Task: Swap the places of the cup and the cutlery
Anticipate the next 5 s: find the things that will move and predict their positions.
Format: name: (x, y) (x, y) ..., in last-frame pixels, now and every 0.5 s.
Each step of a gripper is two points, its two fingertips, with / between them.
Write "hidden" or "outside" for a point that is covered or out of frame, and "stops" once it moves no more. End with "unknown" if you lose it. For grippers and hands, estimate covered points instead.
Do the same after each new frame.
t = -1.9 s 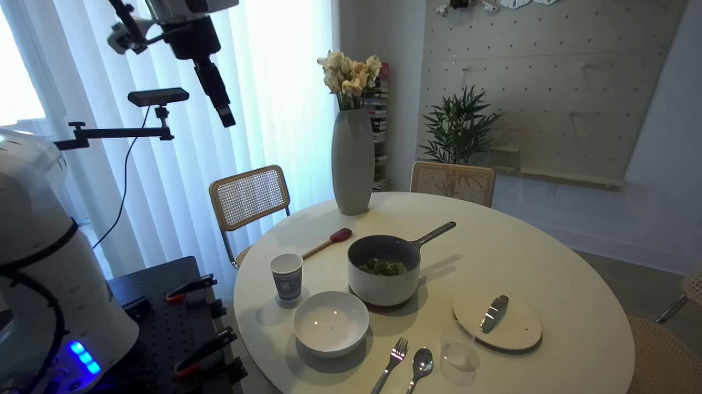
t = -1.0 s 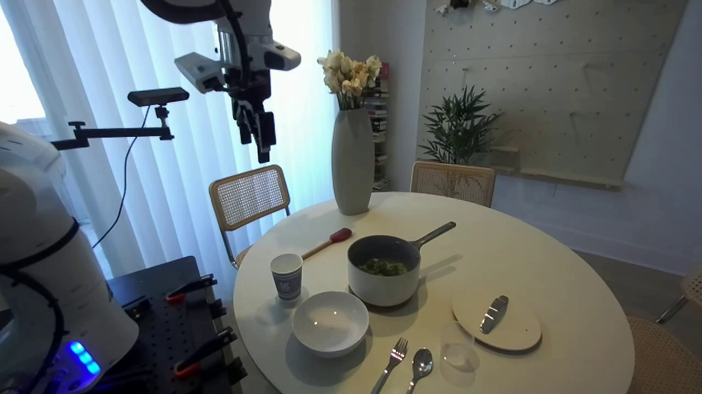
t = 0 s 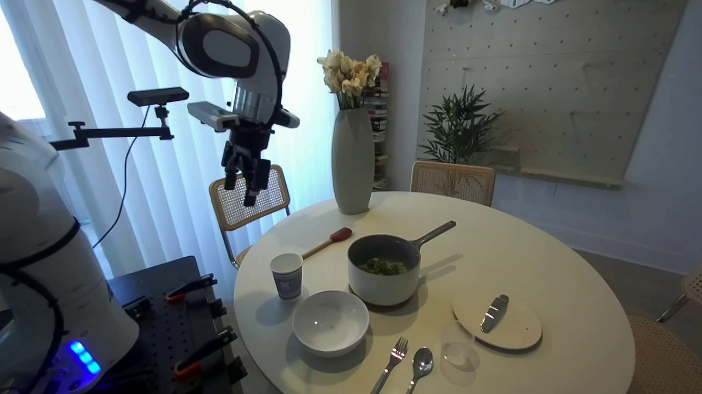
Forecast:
paper cup: (287, 276) (287, 276) (287, 276) (287, 276) (287, 276) (287, 276) (286, 276) (280, 277) (281, 278) (290, 274) (304, 258)
gripper: (250, 206)/(231, 190) (258, 228)/(240, 213) (281, 233)/(262, 219) (285, 244)/(266, 230) (278, 255)/(261, 241) (278, 264)/(261, 250) (275, 265)/(258, 251) (269, 265)/(262, 259) (270, 263)/(270, 263) (278, 263)/(277, 263) (296, 246)/(296, 246)

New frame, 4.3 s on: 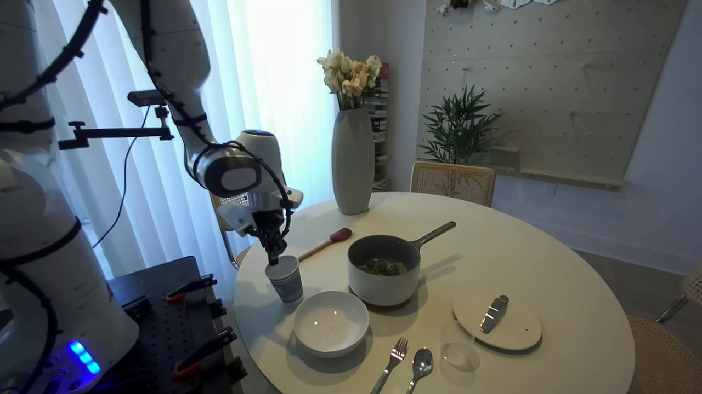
paper cup: (285, 279) (300, 263) (311, 247) (318, 236) (326, 237) (333, 241) (335, 243) stops
gripper: (275, 263)/(274, 263) (290, 254)/(289, 253) (304, 230)/(303, 229) (308, 222)/(307, 222) (321, 221)/(320, 221) (327, 228)/(326, 228) (328, 232)/(327, 232) (334, 233)/(324, 226) (343, 217)/(327, 208) (356, 193)/(339, 185) (374, 204)/(354, 195)

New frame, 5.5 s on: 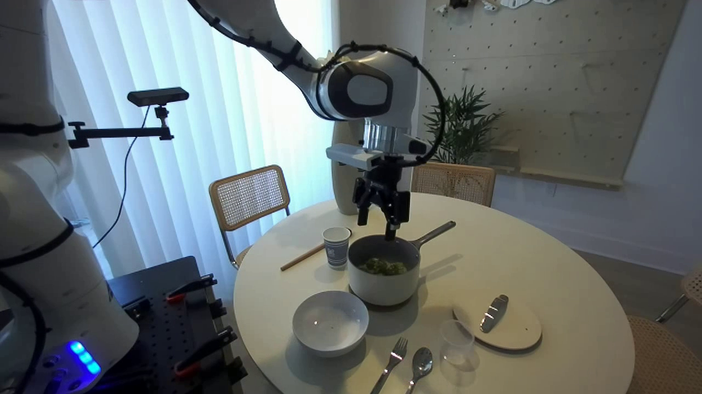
gripper: (390, 240)/(364, 226) (401, 279)/(368, 258) (408, 327)/(365, 300) (408, 331)/(364, 303) (392, 346)/(353, 320) (391, 357)/(355, 333) (392, 367)/(356, 343) (400, 366)/(363, 343) (404, 370)/(372, 351) (407, 375)/(377, 357) (405, 375)/(379, 359)

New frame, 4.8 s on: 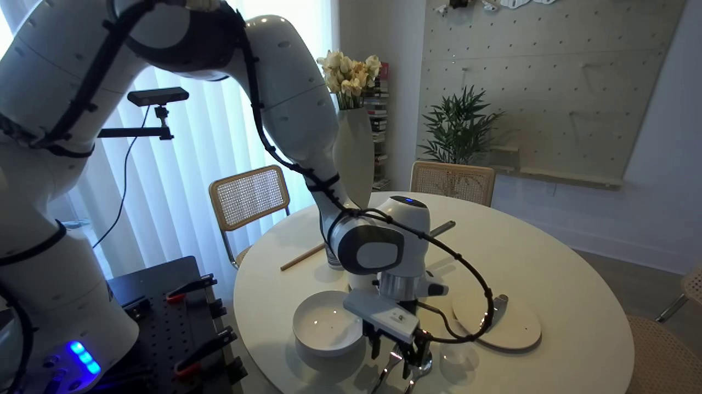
metal fork: (389, 367) (389, 367) (389, 367) (389, 367) (389, 367) (391, 361) (388, 345) (372, 319) (349, 298) (318, 280) (287, 262)
gripper: (406, 375)/(377, 358) (403, 374)/(381, 361) (402, 375)/(380, 362) (396, 373)/(387, 367) (395, 371)/(391, 369) (401, 361)/(397, 359) (405, 338)/(401, 336) (392, 314)/(388, 312) (361, 291)/(357, 289) (318, 268)/(315, 266) (293, 256)/(290, 255)

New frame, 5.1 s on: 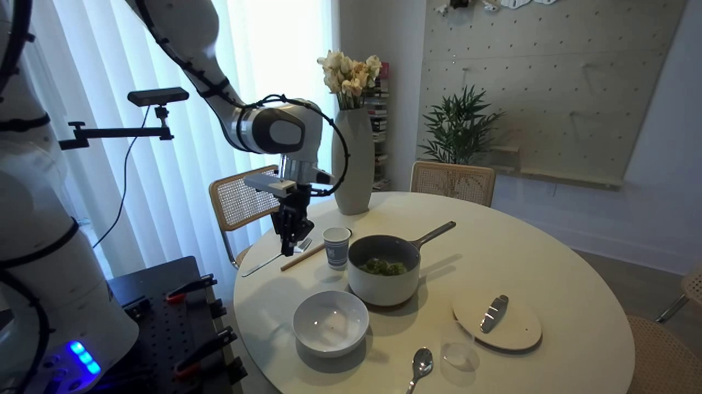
metal fork: (279, 257) (281, 267) (283, 276) (287, 284) (294, 289) (298, 293) (300, 297) stops
gripper: (289, 255)/(287, 254) (288, 263)/(286, 262) (290, 275)/(287, 274) (297, 283)/(295, 281) (303, 287)/(301, 286) (307, 292)/(305, 291) (309, 296)/(307, 295) (310, 298)/(307, 296) (316, 301)/(302, 292) (325, 291)/(304, 278) (323, 277)/(303, 263)

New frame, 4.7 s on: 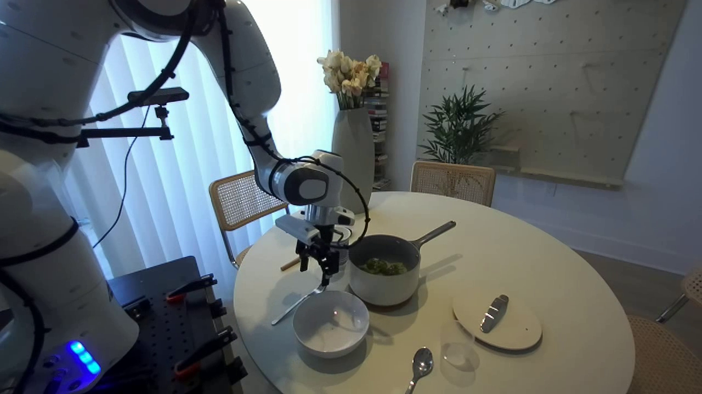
gripper: (325, 284)/(305, 271) (323, 272)/(303, 259) (349, 282)/(325, 268) (400, 300)/(366, 286) (429, 333)/(391, 316) (439, 355)/(401, 335) (444, 373)/(404, 350) (441, 385)/(401, 361) (436, 386)/(396, 363) (429, 388)/(401, 371) (417, 387)/(410, 382)

